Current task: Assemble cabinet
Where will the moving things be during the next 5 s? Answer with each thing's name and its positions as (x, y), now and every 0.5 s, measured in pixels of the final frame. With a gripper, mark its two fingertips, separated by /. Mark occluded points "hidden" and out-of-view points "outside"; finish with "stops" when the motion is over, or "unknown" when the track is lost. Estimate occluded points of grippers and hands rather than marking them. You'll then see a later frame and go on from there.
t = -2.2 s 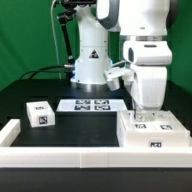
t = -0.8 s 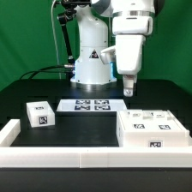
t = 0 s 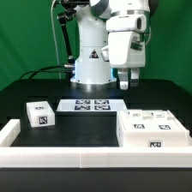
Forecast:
white cabinet body with doors: (151, 129) (151, 129) (151, 129) (151, 129) (151, 129) (151, 129) (151, 129) (150, 129) (149, 129) (148, 128) (147, 124)
gripper: (125, 88)/(134, 86) (117, 89)/(140, 87) (120, 92)/(150, 89) (125, 112)/(156, 108) (125, 113)/(156, 109) (125, 126)/(157, 122) (125, 128)/(157, 125) (119, 130)/(152, 127) (127, 130)/(146, 127) (133, 128)/(135, 128) (134, 118)/(134, 118)

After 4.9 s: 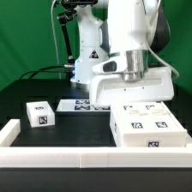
white cabinet body with doors: (147, 126) (146, 118) (147, 117) (147, 115) (147, 115) (145, 115) (148, 114) (145, 115) (146, 118) stops
gripper: (134, 123)/(134, 123) (136, 100)/(136, 100) (139, 97)/(139, 97) (140, 90)/(140, 90) (140, 90)/(140, 90) (139, 85)/(139, 85) (141, 84)/(141, 84) (141, 79)/(141, 79) (144, 77)/(144, 77) (137, 78)/(151, 77) (90, 86)/(121, 82)

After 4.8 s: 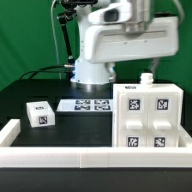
white cabinet top block: (40, 114) (40, 114) (40, 114) (41, 114) (41, 114) (41, 114) (42, 114) (66, 91) (104, 66) (119, 58) (129, 55)
gripper: (115, 82)/(143, 79) (59, 90)/(92, 86) (57, 91)/(89, 87) (28, 98)/(59, 94) (25, 111)/(55, 106) (24, 117)/(52, 112) (28, 116)/(49, 113) (51, 93)/(72, 89) (90, 65)/(113, 63) (104, 61)/(128, 60) (116, 55)/(140, 53)

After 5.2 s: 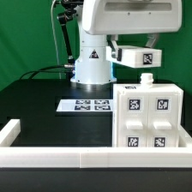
white cabinet body with doors: (147, 120) (147, 120) (147, 120) (147, 120) (147, 120) (149, 120) (151, 121) (154, 121) stops
white cabinet top block: (134, 56) (138, 59) (142, 64) (147, 67) (150, 67) (152, 68) (154, 68) (158, 70) (159, 76) stops
gripper: (121, 58)/(146, 56) (123, 60)/(147, 58) (129, 65)/(154, 63) (132, 67)/(157, 65) (136, 68)/(161, 66) (139, 69)/(164, 66) (141, 69)/(165, 66) (144, 71)/(168, 68) (145, 78)/(168, 75) stops

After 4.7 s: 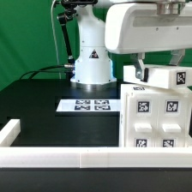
white cabinet top block: (159, 76) (159, 76) (159, 76) (157, 77) (159, 77) (160, 76) (160, 77) (156, 78) stops
gripper: (145, 78)/(169, 75) (143, 77)/(170, 75) (141, 77)/(173, 76) (143, 76)/(173, 78) (147, 75)/(170, 79) (152, 74)/(166, 79) (156, 74)/(161, 80) (160, 72)/(162, 79) (163, 56)/(168, 60) (153, 60)/(179, 62) (146, 61)/(186, 59)

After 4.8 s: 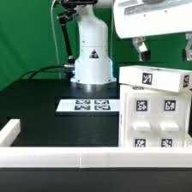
gripper: (148, 60)/(185, 59) (141, 63)/(186, 59) (139, 64)/(183, 58) (145, 61)/(178, 58) (145, 71)/(174, 66) (144, 78)/(172, 73) (147, 77)/(169, 73) (142, 76)/(172, 74) (140, 76)/(172, 75) (142, 75)/(172, 75) (143, 75)/(167, 76)

